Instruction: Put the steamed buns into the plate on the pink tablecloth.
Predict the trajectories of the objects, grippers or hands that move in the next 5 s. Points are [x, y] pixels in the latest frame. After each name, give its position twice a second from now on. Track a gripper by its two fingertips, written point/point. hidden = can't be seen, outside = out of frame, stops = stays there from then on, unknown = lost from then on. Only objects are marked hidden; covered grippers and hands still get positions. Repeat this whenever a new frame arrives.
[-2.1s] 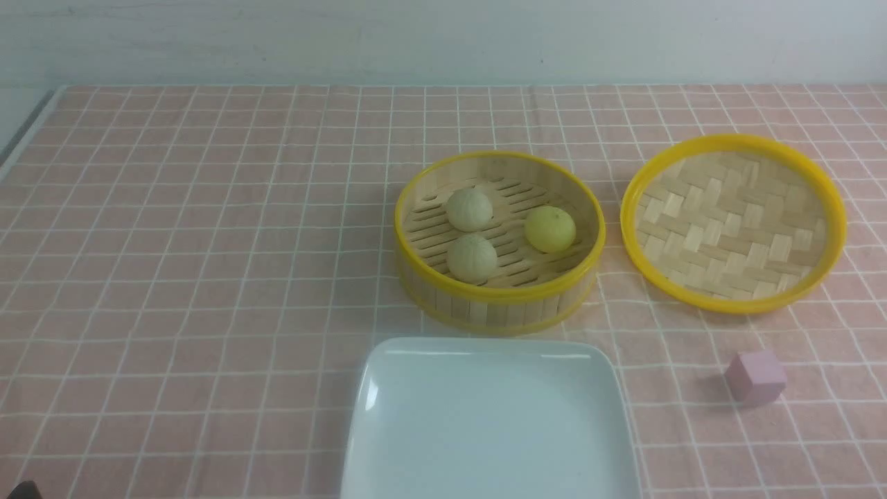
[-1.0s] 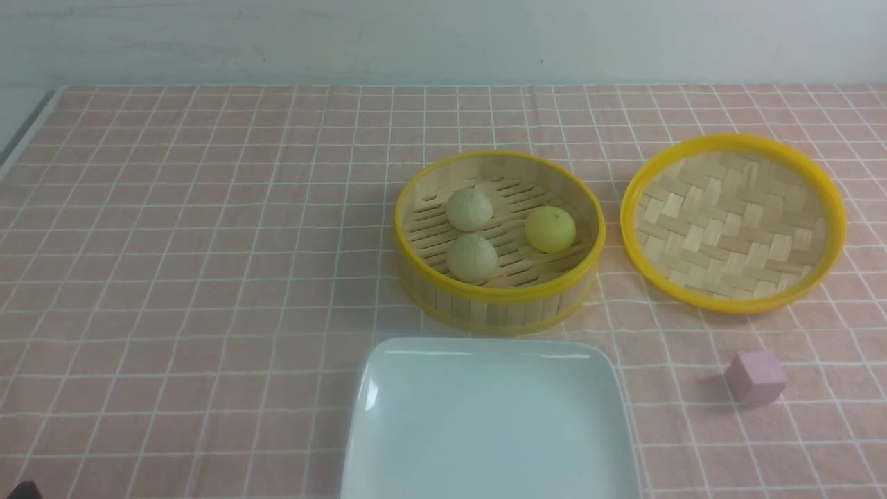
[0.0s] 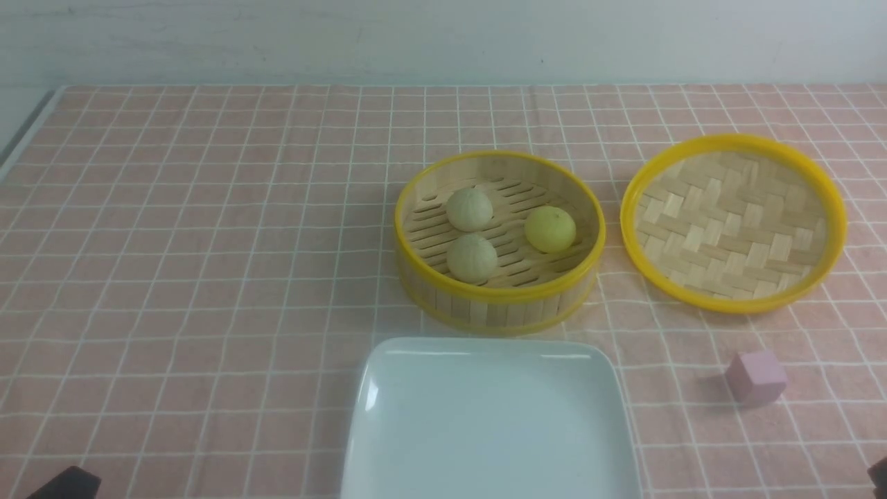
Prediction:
yellow steamed bun: [550, 229] [550, 229] [550, 229] [550, 229] [563, 234] [550, 413] [549, 419] stops
white steamed bun: [471, 258] [471, 258] [471, 258] [471, 258] [471, 258] [471, 258] [471, 258] [471, 258] [471, 258] [473, 273] [477, 310]
robot's left gripper: outside/[80, 485] outside outside [96, 486]/[98, 485] [98, 474]/[103, 473] [97, 472]/[104, 470] [96, 452]/[105, 449] [228, 405]/[228, 405] [447, 252]/[463, 250] [471, 238]/[497, 242] [456, 175]/[458, 176]
robot's right gripper: outside outside [709, 363]/[720, 362] [552, 219]/[580, 211] [556, 215]/[558, 214] [539, 388]/[544, 386] [551, 352]/[571, 340] [824, 464]/[824, 464] [820, 470]/[821, 470] [818, 465]/[819, 463] [818, 464]/[820, 462]

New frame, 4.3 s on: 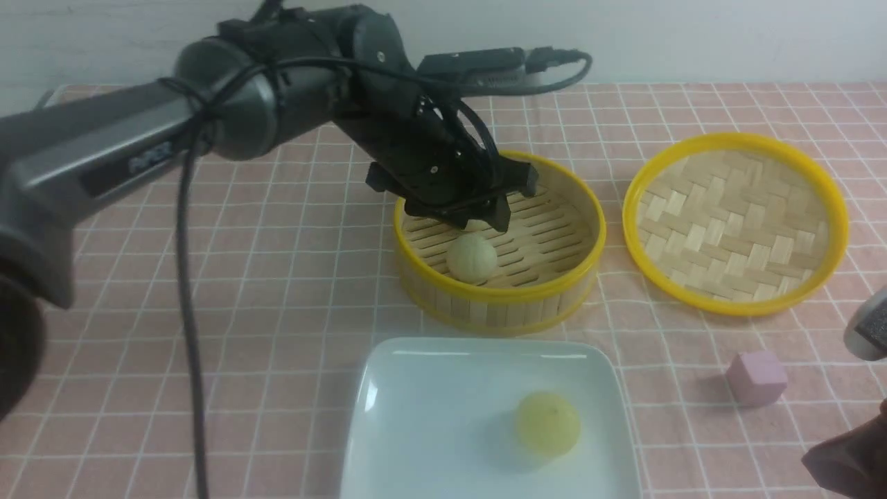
white steamed bun: [471, 258] [476, 295] [480, 332] [483, 365] [478, 379] [474, 391] stops
white steamed bun: hidden hidden hidden hidden hidden [469, 202] [471, 174] [458, 204] [420, 323] [406, 391] [416, 402]
robot's left gripper: [473, 219]/[510, 221] [471, 240]/[474, 240] [436, 220]/[439, 221] [487, 355]/[496, 357] [488, 272]/[520, 273] [472, 174]/[482, 173] [462, 210]/[475, 209] [410, 52]/[414, 53] [391, 371]/[394, 372] [414, 376]/[424, 376] [404, 376]/[444, 376]
robot's right gripper: [817, 467]/[818, 466] [818, 464]/[819, 462] [817, 465]/[820, 462] [816, 465]/[821, 461] [815, 465]/[821, 460] [811, 462]/[818, 455] [808, 463]/[818, 454] [795, 451]/[806, 440] [793, 459]/[806, 447] [841, 486]/[851, 476] outside

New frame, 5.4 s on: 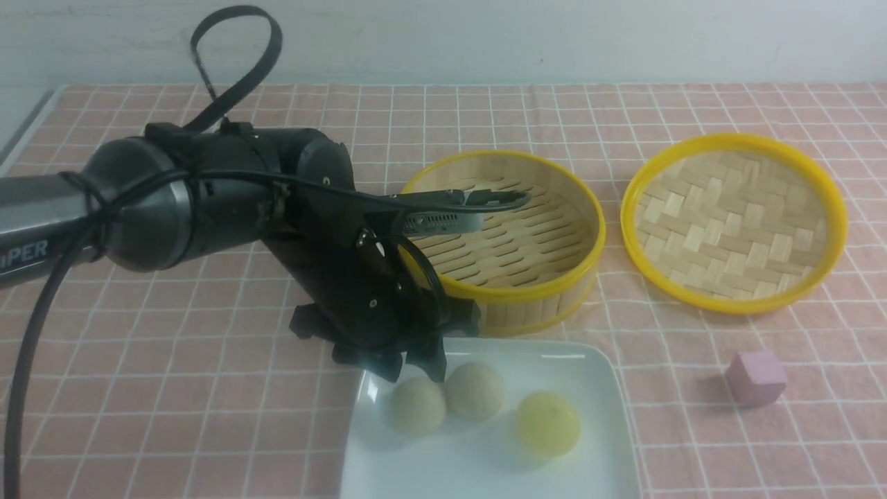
robot's left gripper: [405, 372]/[446, 372] [407, 367]/[448, 367] [413, 351]/[453, 350] [407, 347]/[447, 348] [386, 263]/[431, 264] [48, 236]/[48, 236] [169, 314]/[171, 315] [205, 430]/[207, 431] [53, 438]/[58, 438] outside outside

